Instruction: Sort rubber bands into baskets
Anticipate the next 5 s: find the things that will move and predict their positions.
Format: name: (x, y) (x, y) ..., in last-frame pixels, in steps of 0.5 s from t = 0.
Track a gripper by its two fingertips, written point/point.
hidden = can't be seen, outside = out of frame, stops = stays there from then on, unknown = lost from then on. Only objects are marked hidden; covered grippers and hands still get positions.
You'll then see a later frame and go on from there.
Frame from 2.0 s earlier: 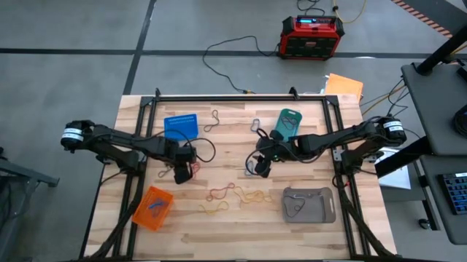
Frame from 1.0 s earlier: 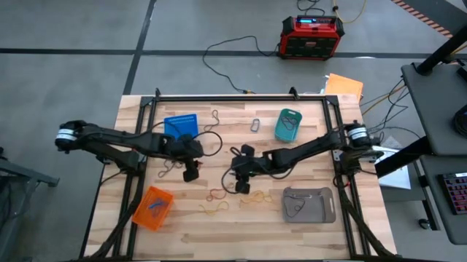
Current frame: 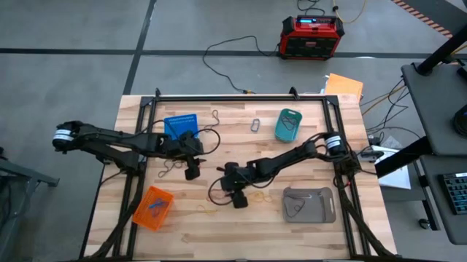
red rubber band: (220, 192) (220, 192) (220, 189) (219, 181) (216, 172) (214, 167) (213, 165) (212, 158) (211, 152) hidden hidden
robot's left gripper: (205, 155)/(206, 160) (205, 155)/(206, 160) (209, 153)/(210, 159) (214, 153)/(215, 159) (215, 161)/(215, 167) (217, 162)/(217, 170) (218, 166)/(218, 166) (219, 163)/(219, 163) (197, 129)/(197, 129) (179, 115)/(179, 115) (181, 122)/(181, 122)
robot's right gripper: (225, 196)/(223, 187) (227, 195)/(225, 189) (225, 188)/(225, 188) (223, 173)/(223, 173) (220, 166)/(220, 166) (216, 161)/(216, 161) (216, 159)/(216, 158) (219, 156)/(219, 146) (224, 153)/(225, 139) (227, 155)/(229, 142) (227, 155)/(229, 142)

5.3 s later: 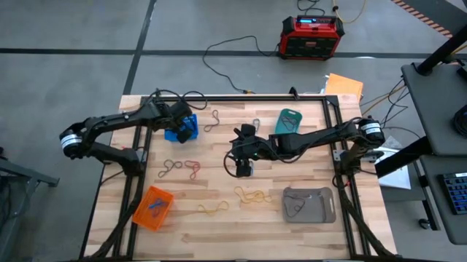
silver carabiner: (249, 168) (249, 168) (249, 168) (249, 168) hidden hidden (233, 172) (227, 173) (220, 175) stops
robot's left gripper: (178, 124)/(178, 124) (178, 121)/(181, 125) (192, 128)/(196, 134) (199, 163)/(199, 171) (201, 167)/(201, 176) (202, 167)/(202, 176) (206, 171)/(206, 180) (213, 174)/(213, 183) (216, 172)/(216, 180) (218, 173)/(218, 182) (217, 178)/(217, 178)
robot's right gripper: (228, 156)/(230, 143) (229, 156)/(231, 143) (233, 158)/(235, 146) (243, 165)/(245, 153) (245, 175)/(247, 164) (247, 179)/(248, 172) (243, 176)/(243, 176) (221, 181)/(221, 181) (216, 182)/(216, 182) (216, 181)/(216, 181) (216, 178)/(216, 178)

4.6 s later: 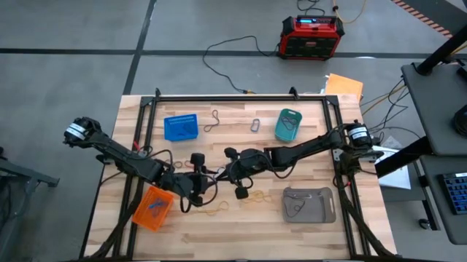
silver carabiner: (219, 173) (218, 173) (209, 181) (192, 177) hidden hidden hidden hidden hidden hidden (161, 203)
robot's left gripper: (218, 174)/(218, 181) (217, 177)/(217, 177) (211, 179)/(211, 179) (183, 188)/(183, 188) (160, 200)/(160, 200) (154, 200)/(154, 200) (156, 199)/(156, 199) (156, 197)/(156, 198) (163, 197)/(164, 201) (193, 195)/(192, 199) (213, 187)/(211, 191)
robot's right gripper: (216, 180)/(216, 180) (216, 177)/(216, 176) (217, 176)/(216, 168) (218, 174)/(218, 165) (219, 174)/(218, 165) (219, 175)/(218, 165) (219, 175)/(219, 166) (219, 175)/(219, 166) (219, 174)/(219, 165) (222, 175)/(222, 166) (228, 173)/(228, 164)

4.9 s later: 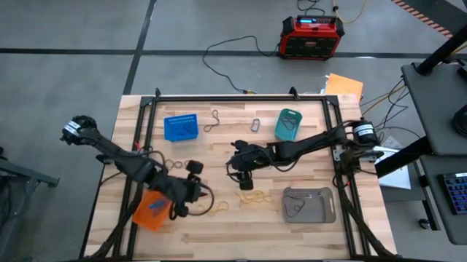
robot's left gripper: (209, 189)/(208, 193) (217, 169)/(216, 173) (203, 158)/(203, 162) (193, 147)/(194, 152) (186, 146)/(186, 150) (184, 147)/(185, 151) (190, 143)/(191, 147) (203, 129)/(204, 132) (214, 123)/(215, 126) stops
robot's right gripper: (227, 174)/(226, 165) (231, 169)/(230, 160) (229, 167)/(229, 158) (229, 161)/(230, 153) (226, 143)/(229, 135) (225, 134)/(229, 126) (240, 139)/(243, 131) (248, 137)/(251, 129) (254, 140)/(257, 131) (260, 138)/(263, 129) (262, 138)/(265, 130)

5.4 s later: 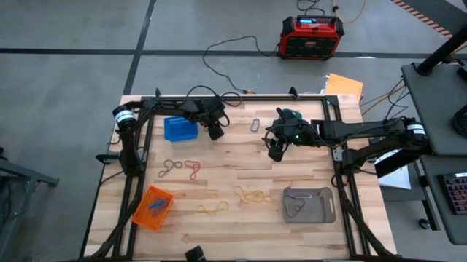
black rubber band: (212, 121) hidden (231, 146) (235, 153) (232, 158) (230, 160) (229, 161) (229, 161) hidden hidden hidden
robot's left gripper: (213, 122)/(216, 128) (219, 129)/(219, 130) (231, 143)/(231, 143) (236, 153)/(236, 153) (234, 157)/(234, 157) (230, 160)/(230, 160) (231, 160)/(231, 160) (231, 160)/(231, 161) (227, 150)/(228, 158) stops
robot's right gripper: (262, 138)/(265, 130) (262, 138)/(265, 130) (253, 147)/(255, 138) (240, 156)/(242, 147) (237, 159)/(238, 151) (227, 160)/(228, 151) (223, 162)/(225, 153) (225, 159)/(225, 159) (235, 159)/(235, 159) (277, 193)/(277, 193) (308, 208)/(308, 208)

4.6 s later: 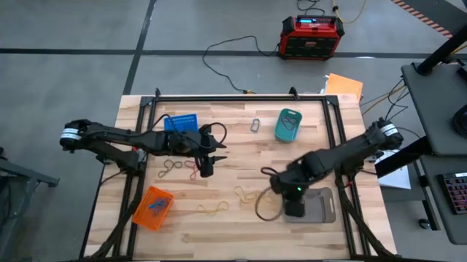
robot's left gripper: (226, 148)/(227, 156) (226, 148)/(227, 156) (226, 148)/(227, 156) (226, 150)/(227, 158) (224, 164)/(224, 173) (223, 170)/(222, 178) (223, 169)/(222, 178) (223, 166)/(222, 174) (212, 145)/(213, 154) (210, 147)/(210, 155) (188, 118)/(191, 124)
robot's right gripper: (288, 200)/(288, 200) (311, 208)/(311, 208) (314, 202)/(315, 198) (280, 191)/(282, 185) (251, 190)/(251, 184) (248, 185)/(247, 178) (258, 177)/(258, 167) (257, 169)/(257, 160) (255, 159)/(256, 149) (255, 151)/(257, 141) (254, 146)/(257, 137)

